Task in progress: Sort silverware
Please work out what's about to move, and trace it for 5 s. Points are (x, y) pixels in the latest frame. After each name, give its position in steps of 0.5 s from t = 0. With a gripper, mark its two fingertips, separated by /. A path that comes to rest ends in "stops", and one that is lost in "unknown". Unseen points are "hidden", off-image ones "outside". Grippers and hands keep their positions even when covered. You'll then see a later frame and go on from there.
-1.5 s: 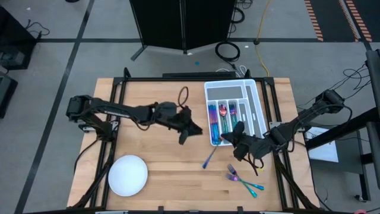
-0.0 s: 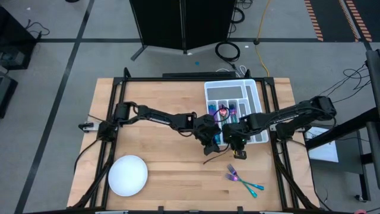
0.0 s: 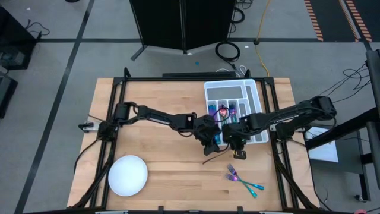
blue-handled iridescent fork: (217, 156) (217, 152) (218, 149) (223, 134) (230, 121) (233, 116) stops
robot's left gripper: (219, 150)/(220, 152) (217, 152)/(218, 155) (217, 152)/(217, 152) (218, 143)/(218, 143) (234, 121)/(234, 121) (242, 116)/(242, 116) (241, 115)/(241, 115) (235, 114)/(235, 114) (236, 115)/(238, 115) stops
robot's right gripper: (232, 149)/(232, 149) (230, 144)/(230, 144) (230, 147)/(230, 146) (236, 139)/(236, 135) (247, 123)/(248, 119) (246, 118)/(247, 114) (244, 119)/(245, 115) (240, 120)/(240, 116) stops

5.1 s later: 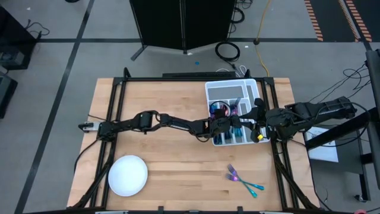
blue-handled iridescent fork: (234, 115) (235, 117) (235, 120) (236, 126) (237, 129) (237, 131) (237, 131) (237, 131) (237, 131) (236, 128) (236, 123)
robot's left gripper: (236, 115)/(238, 115) (236, 114)/(238, 114) (237, 114)/(239, 114) (241, 110)/(244, 111) (229, 118)/(230, 121) (235, 130)/(236, 134) (208, 114)/(208, 118) (192, 118)/(193, 122) (191, 122)/(192, 126) stops
robot's right gripper: (238, 122)/(239, 118) (238, 124)/(239, 119) (238, 125)/(239, 120) (241, 127)/(241, 123) (242, 120)/(243, 116) (249, 114)/(251, 111) (242, 122)/(245, 120) (237, 124)/(240, 124) (236, 130)/(239, 131) (234, 130)/(237, 131) (233, 125)/(233, 125)

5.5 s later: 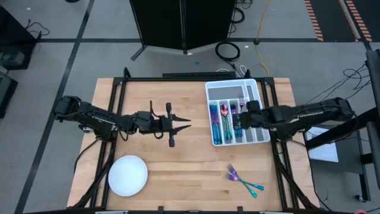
blue-handled iridescent fork: (242, 114) (236, 112) (219, 115) (207, 127) (200, 135) (194, 141) (194, 141) (194, 142) (194, 145) (197, 140) (201, 130)
robot's left gripper: (191, 121)/(192, 125) (191, 119)/(192, 123) (192, 123)/(192, 127) (186, 124)/(185, 128) (191, 122)/(190, 126) (188, 129)/(187, 134) (188, 130)/(186, 134) (186, 136)/(184, 140) (186, 136)/(186, 137) (189, 131)/(189, 131) (196, 117)/(196, 117)
robot's right gripper: (239, 116)/(239, 116) (233, 118)/(233, 118) (219, 120)/(219, 120) (207, 132)/(207, 132) (199, 144)/(199, 144) (194, 145)/(194, 145) (194, 145)/(194, 145) (194, 146)/(194, 146) (194, 145)/(193, 144) (198, 134)/(196, 130) (204, 126)/(204, 120)

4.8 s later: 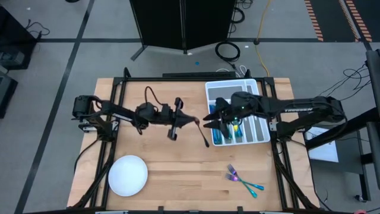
blue-handled iridescent fork: (201, 132) (201, 130) (201, 130) (202, 131) (202, 130) (203, 129) (207, 128) (225, 123) (237, 120) stops
robot's left gripper: (195, 120)/(195, 120) (196, 117)/(196, 117) (196, 119)/(196, 119) (197, 118)/(197, 118) (197, 117)/(197, 117) (197, 116)/(197, 116) (198, 116)/(198, 120) (198, 115)/(196, 120) (197, 112)/(196, 118) stops
robot's right gripper: (203, 125)/(203, 120) (204, 126)/(205, 120) (206, 135)/(207, 129) (206, 129)/(208, 124) (202, 133)/(204, 127) (198, 130)/(199, 127) (200, 127)/(200, 127) (221, 117)/(221, 117) (233, 119)/(233, 119) stops

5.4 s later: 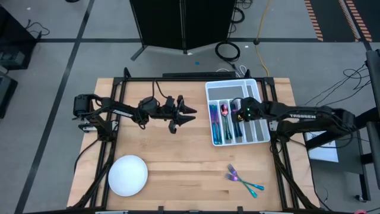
teal-handled iridescent fork: (245, 182) (245, 182) (245, 182) (245, 182) (245, 182) (245, 182) (245, 182) (244, 182) (245, 176) (247, 158) (240, 129)
robot's left gripper: (197, 112)/(196, 118) (196, 116)/(194, 122) (182, 141)/(176, 146) (173, 138)/(172, 146) (183, 140)/(183, 148) (184, 146)/(182, 153) stops
robot's right gripper: (232, 117)/(235, 116) (230, 128)/(233, 126) (231, 172)/(232, 168) (237, 181)/(238, 176) (244, 189)/(245, 183) (249, 183)/(249, 179) (249, 186)/(250, 183) (248, 186)/(249, 182) (249, 177)/(249, 177) (241, 158)/(241, 158) (241, 126)/(241, 126)

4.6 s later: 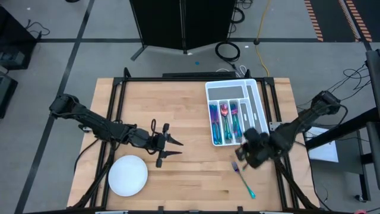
teal-handled iridescent fork: (248, 153) (237, 121) (235, 115) (235, 117) stops
green-handled iridescent fork: (243, 180) (243, 180) (243, 180) (243, 180) (243, 180) (243, 180) (243, 180) (243, 180) (243, 180) (244, 180) (241, 166)
robot's right gripper: (242, 148)/(242, 148) (239, 121)/(239, 121) (239, 119)/(239, 119) (238, 122)/(238, 122) (237, 122)/(239, 121) (232, 121)/(236, 119) (232, 149)/(236, 146) (235, 170)/(239, 167) (239, 177)/(243, 174) (241, 178)/(243, 176) (238, 174)/(238, 174)

